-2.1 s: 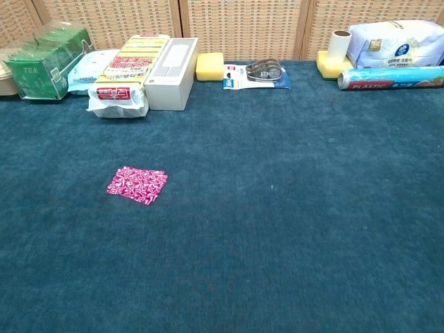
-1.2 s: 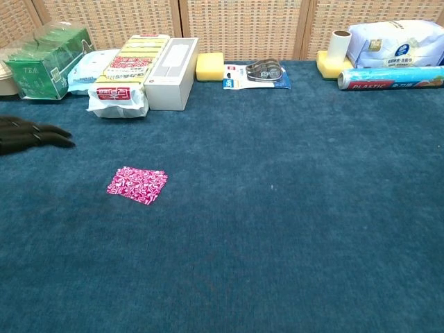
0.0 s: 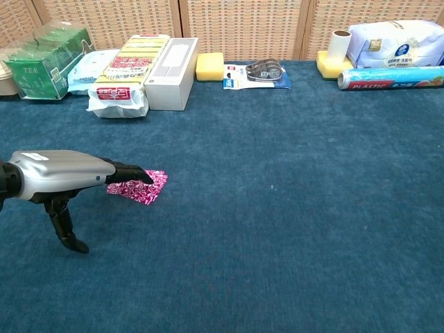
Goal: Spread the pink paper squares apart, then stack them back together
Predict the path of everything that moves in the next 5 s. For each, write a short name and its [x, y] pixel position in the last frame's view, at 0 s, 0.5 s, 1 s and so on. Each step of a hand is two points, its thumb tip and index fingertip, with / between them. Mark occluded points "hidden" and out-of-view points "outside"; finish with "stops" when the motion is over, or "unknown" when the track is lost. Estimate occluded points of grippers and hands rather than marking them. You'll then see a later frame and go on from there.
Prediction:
pink patterned paper square: [139, 183] [120, 178] [106, 173] [106, 173] [106, 173] [90, 161] [74, 156] stops
pink patterned paper square: [137, 184] [126, 180] [125, 179] [125, 179] [125, 179] [125, 179] [125, 179] [125, 179] [125, 179] [115, 189] [92, 207]
silver and black robot hand: [88, 251]/[153, 182] [69, 247]/[131, 182] [35, 228]/[92, 166] [31, 223]/[91, 156] [46, 245]/[110, 177] [37, 228]/[93, 166] [12, 203]/[64, 144] [42, 238]/[111, 167] [62, 248]/[127, 181] [43, 270]/[117, 200] [13, 293]/[92, 220]

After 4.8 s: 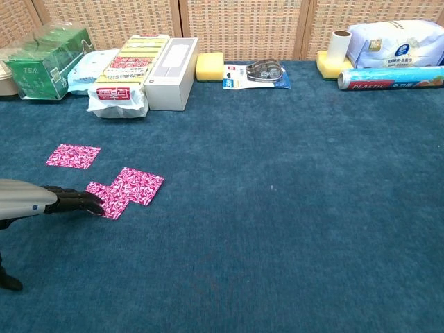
pink patterned paper square: [102, 200] [77, 217] [71, 220] stops
pink patterned paper square: [136, 186] [136, 187] [136, 187] [136, 187] [136, 187] [136, 187] [136, 187] [136, 187] [134, 189] [134, 187] [106, 194]
silver and black robot hand: [21, 288]/[104, 214] [0, 302]/[74, 228] [0, 271]/[74, 198] [83, 210]/[141, 144] [114, 197]/[149, 158] [114, 200]/[148, 163] [118, 203]/[151, 165] [120, 202]/[152, 165] [121, 202]/[144, 173] [120, 198]/[143, 172] [90, 206]/[115, 178]

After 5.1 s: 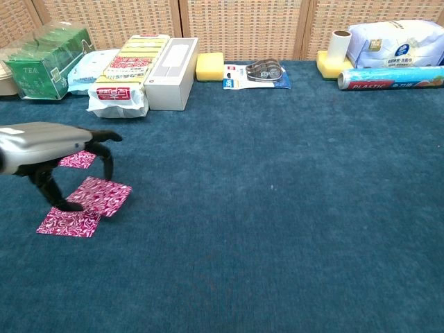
pink patterned paper square: [99, 196] [60, 215] [70, 219] stops
silver and black robot hand: [83, 208]/[108, 180] [44, 230]/[69, 198] [55, 232]/[80, 201] [60, 232]/[80, 201] [56, 234]/[77, 201] [53, 231]/[76, 198] [49, 219]/[75, 181] [29, 166]/[49, 131] [49, 160]/[65, 130] [63, 166]/[78, 136] [64, 168]/[80, 139]

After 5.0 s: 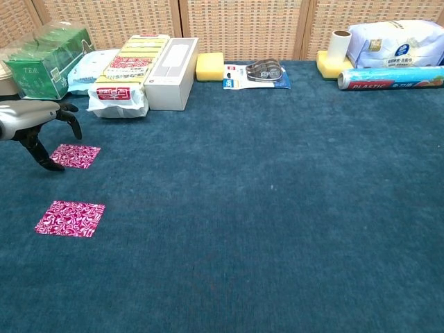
pink patterned paper square: [74, 156] [74, 156] [74, 156] [74, 156] [74, 156] [74, 156] [73, 156] [73, 158] [77, 169] [66, 183] [58, 203]
silver and black robot hand: [65, 169]/[80, 139] [66, 168]/[81, 140] [67, 169]/[78, 147] [67, 166]/[75, 146] [68, 168]/[77, 146] [69, 169]/[83, 143] [69, 169]/[80, 145] [68, 171]/[80, 146] [69, 182]/[85, 156] [56, 197]/[75, 169] [47, 219]/[69, 189]

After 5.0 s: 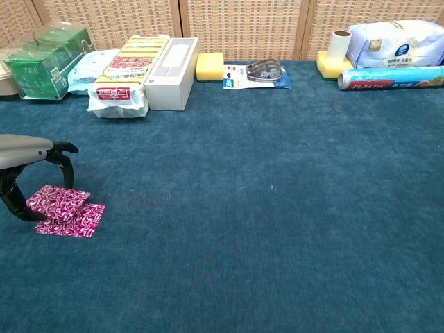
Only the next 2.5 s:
pink patterned paper square: [58, 203] [60, 214] [67, 219] stops
silver and black robot hand: [46, 218]/[69, 188] [49, 230]/[71, 199] [57, 236]/[74, 203] [58, 234]/[75, 201] [58, 230]/[80, 187] [50, 203]/[87, 128]

